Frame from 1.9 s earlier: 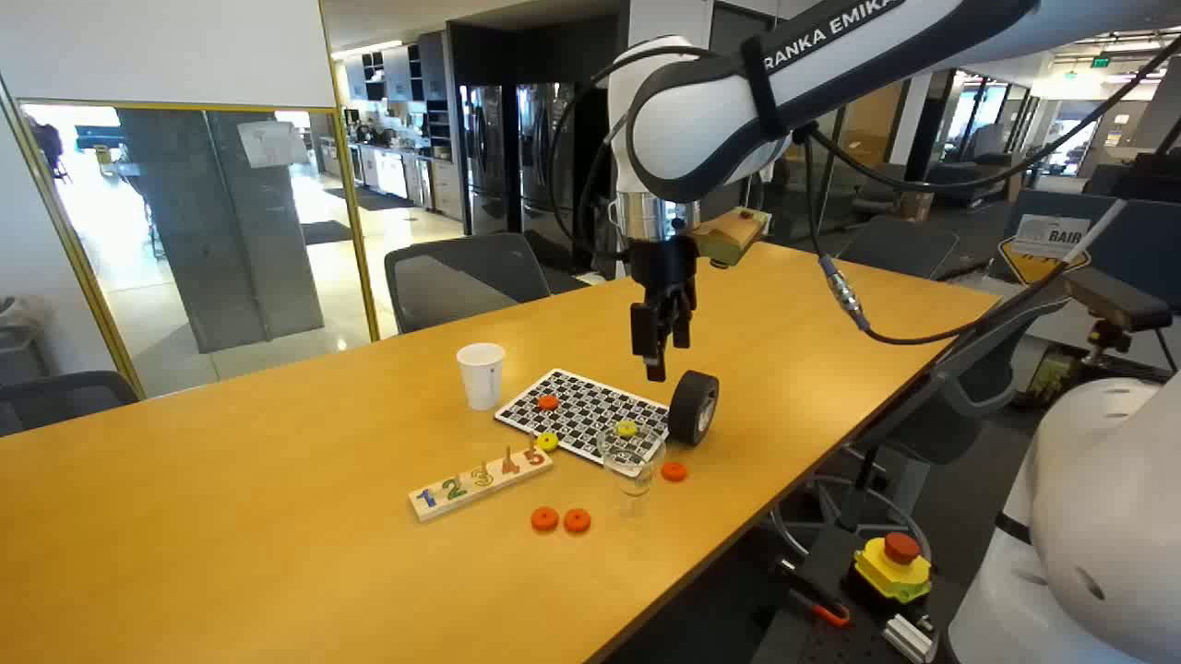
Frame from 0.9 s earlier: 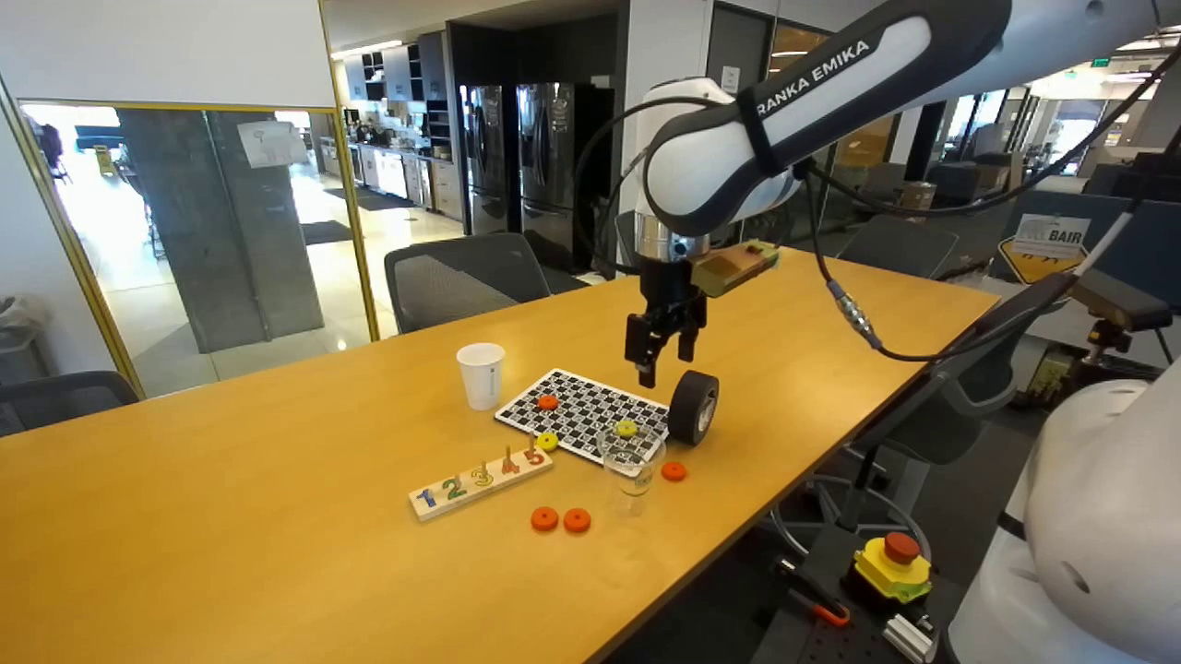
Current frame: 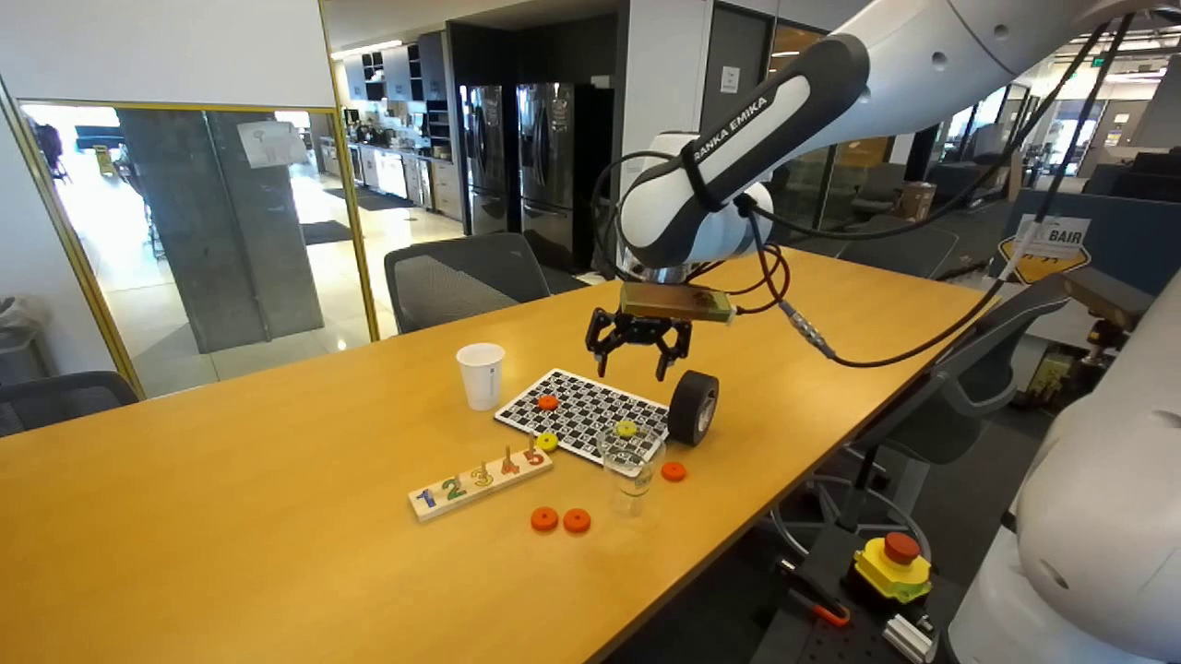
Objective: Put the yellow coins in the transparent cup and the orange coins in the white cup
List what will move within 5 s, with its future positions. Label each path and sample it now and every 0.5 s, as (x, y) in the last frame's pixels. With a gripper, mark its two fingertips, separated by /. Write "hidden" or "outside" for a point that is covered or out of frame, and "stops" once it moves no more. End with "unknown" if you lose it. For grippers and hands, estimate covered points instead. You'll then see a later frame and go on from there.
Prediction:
gripper: (659, 378)/(605, 375) (650, 400)/(597, 387) (648, 420)/(603, 400) (646, 432)/(604, 413) (648, 431)/(605, 414) (643, 432)/(605, 417) (633, 430)/(614, 423) (634, 423)/(614, 417) (643, 406)/(619, 402) (644, 413)/(617, 411) (642, 432)/(614, 431)

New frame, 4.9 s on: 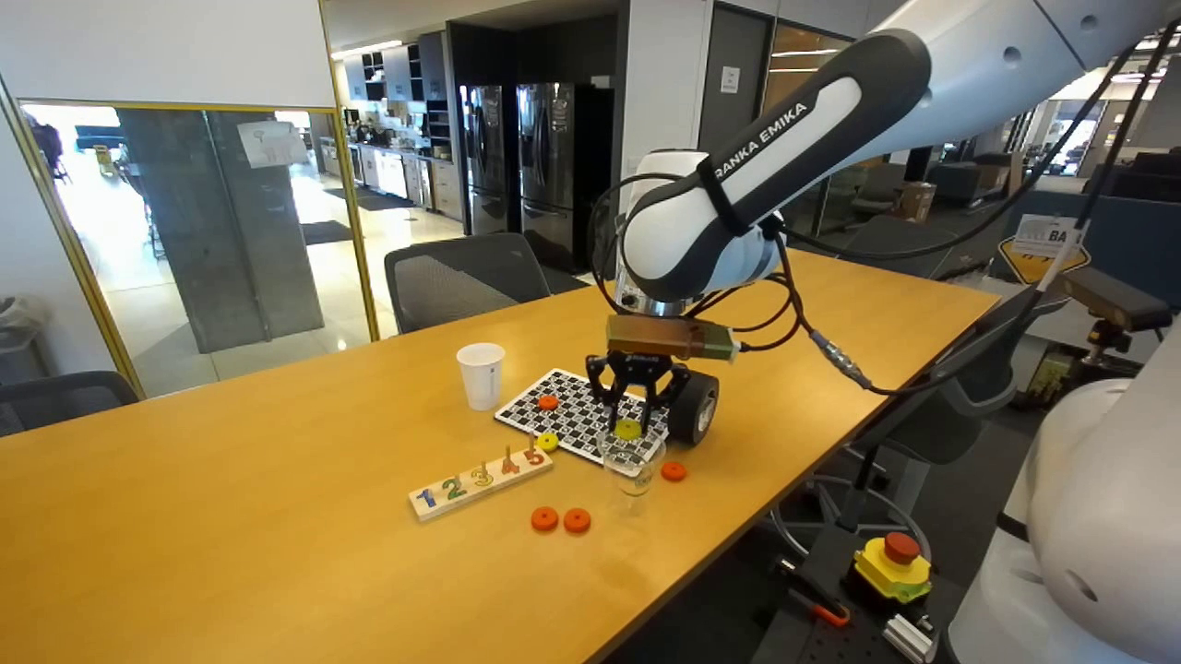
yellow coin: (627, 430) (631, 455) (631, 495) stops
gripper: (642, 430)/(614, 428) (649, 442)/(615, 440) (662, 424)/(602, 420) (694, 408)/(634, 395) (714, 434)/(657, 418) (715, 463)/(662, 445) (711, 482)/(661, 462) (703, 483)/(654, 462) (706, 481)/(657, 460) (694, 478)/(668, 467) (686, 470)/(665, 461)

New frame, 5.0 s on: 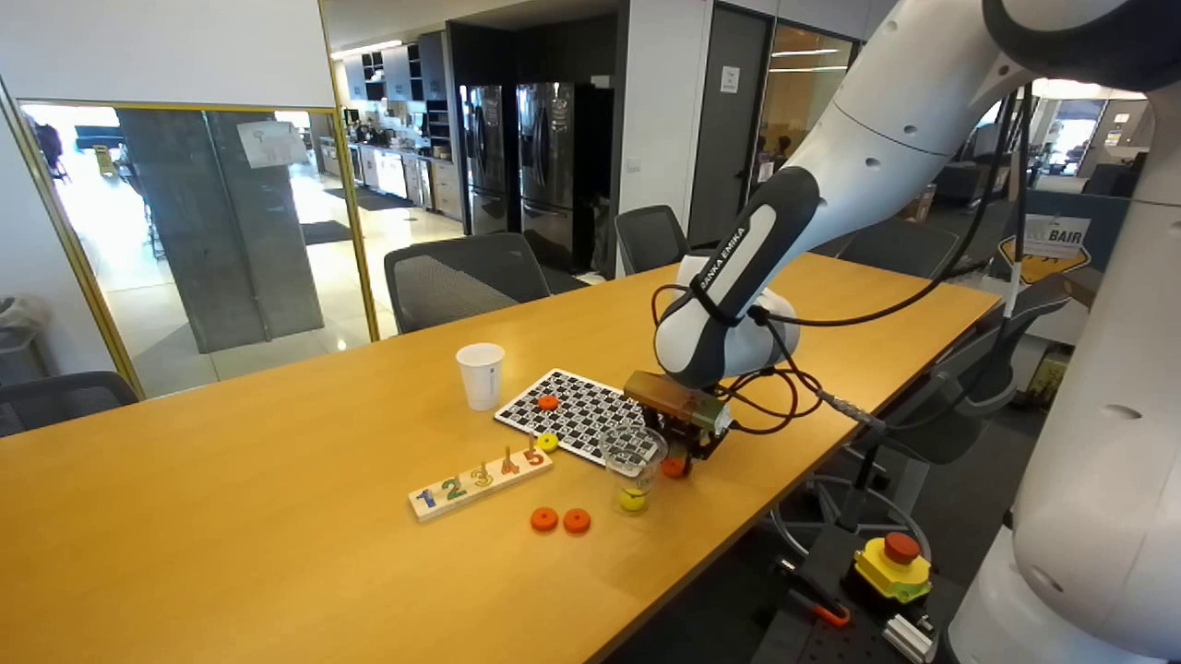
orange coin: (674, 465) (634, 417) (568, 369) (524, 332) (498, 338) hidden hidden hidden hidden hidden hidden
gripper: (686, 470)/(665, 461) (648, 420)/(625, 413) (580, 368)/(556, 361) (538, 334)/(515, 326) (507, 341)/(485, 334) (504, 342)/(484, 337) (498, 344)/(478, 339) (508, 344)/(471, 335) (518, 339)/(475, 329) (526, 347)/(485, 336) (544, 370)/(505, 360)

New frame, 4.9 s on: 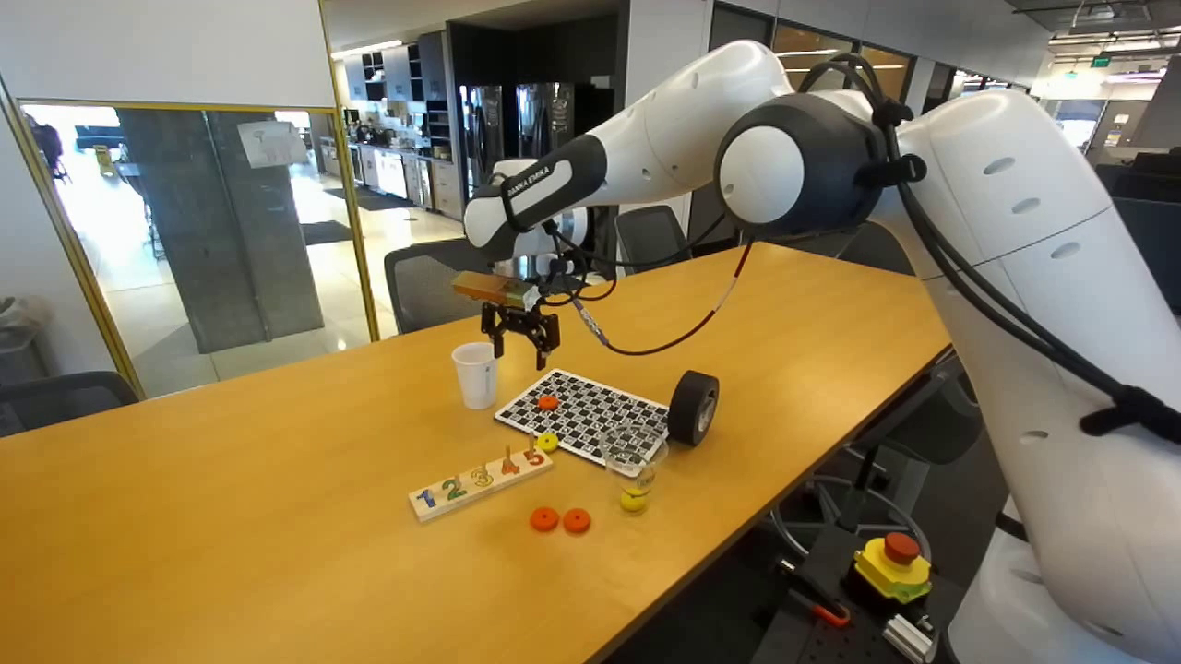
orange coin: (548, 402) (548, 402) (548, 402) (548, 402) (548, 402) (548, 402) (548, 402) (545, 397) (530, 372) (513, 347) (493, 333)
gripper: (542, 367)/(502, 357) (556, 388)/(518, 376) (565, 401)/(529, 388) (567, 406)/(531, 393) (567, 411)/(531, 397) (571, 409)/(536, 395) (569, 410)/(539, 398) (559, 408)/(543, 401) (548, 390)/(531, 383) (524, 347)/(507, 340) (504, 334)/(486, 328)

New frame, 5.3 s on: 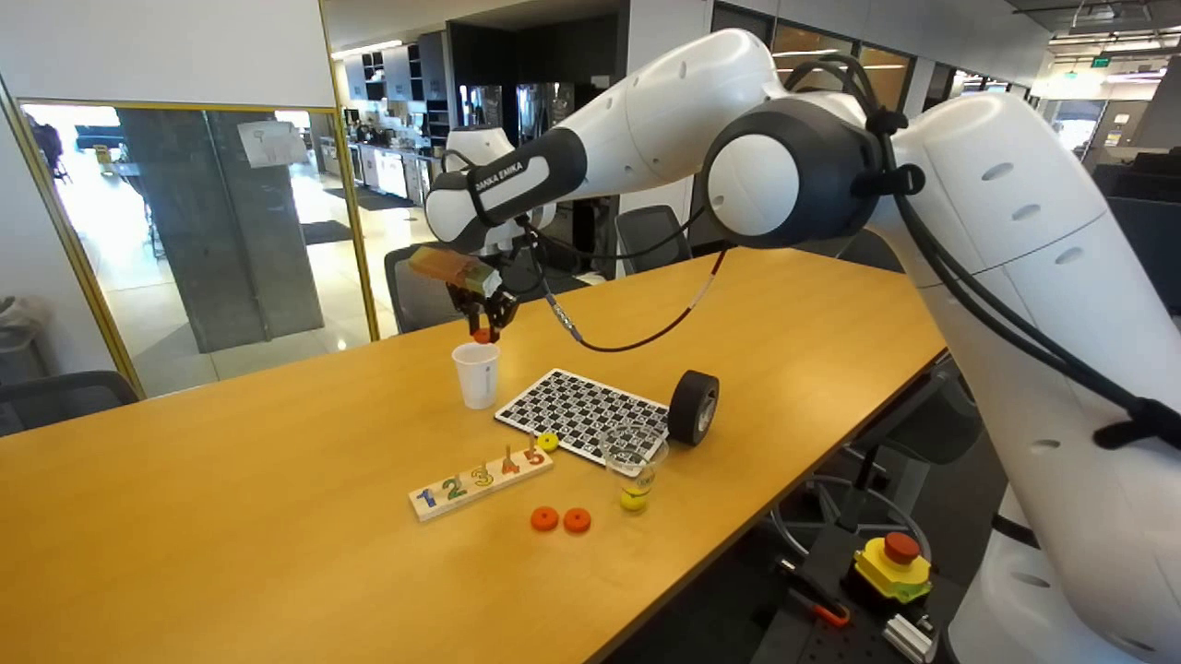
gripper: (496, 340)/(478, 334) (490, 346)/(471, 340) (501, 343)/(462, 331) (514, 347)/(475, 335) (550, 378)/(511, 367) (575, 425)/(535, 411) (572, 445)/(532, 430) (565, 450)/(524, 434) (567, 449)/(526, 433) (568, 451)/(527, 435) (564, 452)/(535, 440)

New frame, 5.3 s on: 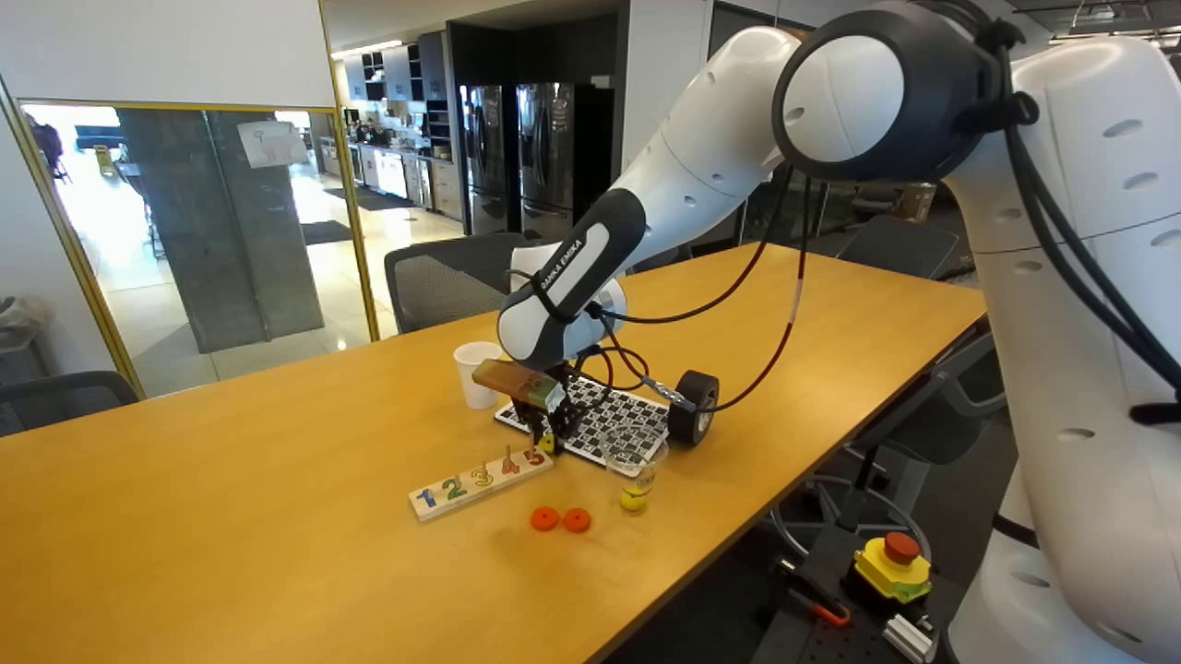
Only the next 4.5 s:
yellow coin: (548, 441) (548, 425) (559, 400) (585, 404) (613, 423) (625, 458) (626, 491) stops
gripper: (560, 451)/(541, 444) (559, 440)/(540, 433) (572, 408)/(552, 400) (599, 411)/(575, 403) (631, 436)/(606, 429) (644, 442)/(620, 435) (657, 441)/(607, 427) (639, 436)/(583, 420) (587, 470)/(531, 445) (564, 507)/(522, 472)

